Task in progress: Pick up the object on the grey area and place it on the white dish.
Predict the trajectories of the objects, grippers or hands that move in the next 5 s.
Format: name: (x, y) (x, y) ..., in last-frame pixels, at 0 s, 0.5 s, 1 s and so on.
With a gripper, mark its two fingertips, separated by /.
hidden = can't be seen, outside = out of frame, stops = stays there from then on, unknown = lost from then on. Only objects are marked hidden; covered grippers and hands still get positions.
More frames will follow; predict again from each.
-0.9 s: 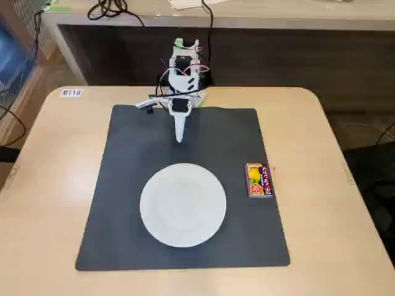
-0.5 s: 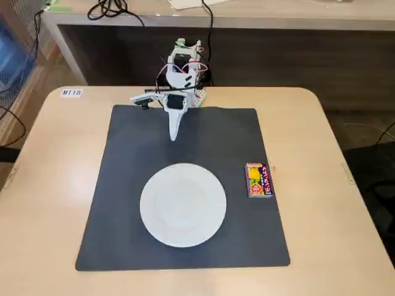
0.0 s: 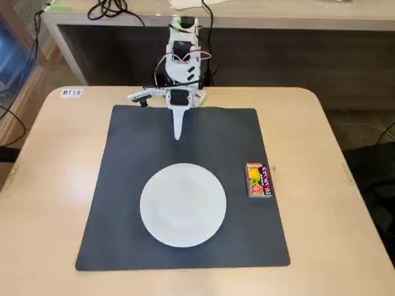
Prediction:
colorful candy box: (259, 180) (259, 180) (259, 180) (259, 180) (259, 180) (259, 180) (259, 180) (259, 180) (258, 181) (257, 182) (240, 186)
gripper: (178, 138)/(178, 138) (204, 160)/(204, 160) (250, 163)/(250, 163) (256, 164)/(256, 164) (251, 159)/(264, 158) (248, 163)/(277, 161) (247, 173)/(275, 171) (247, 176)/(271, 175) (246, 177)/(267, 176) (246, 177)/(264, 177) (233, 182)/(252, 184)

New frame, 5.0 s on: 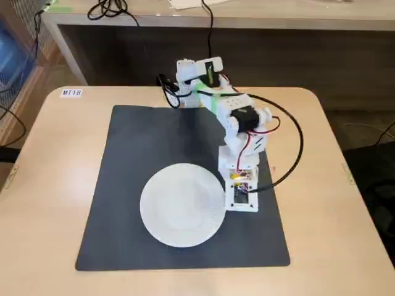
colorful candy box: (240, 186) (206, 195) (190, 199) stops
gripper: (233, 182)/(252, 184) (192, 190)/(208, 196) (181, 190)/(195, 198) (178, 190)/(199, 202) (172, 188)/(176, 192) (199, 155)/(199, 155) (179, 73)/(179, 73) (181, 53)/(181, 53) (180, 138)/(180, 138) (181, 142)/(181, 142) (181, 143)/(181, 143)

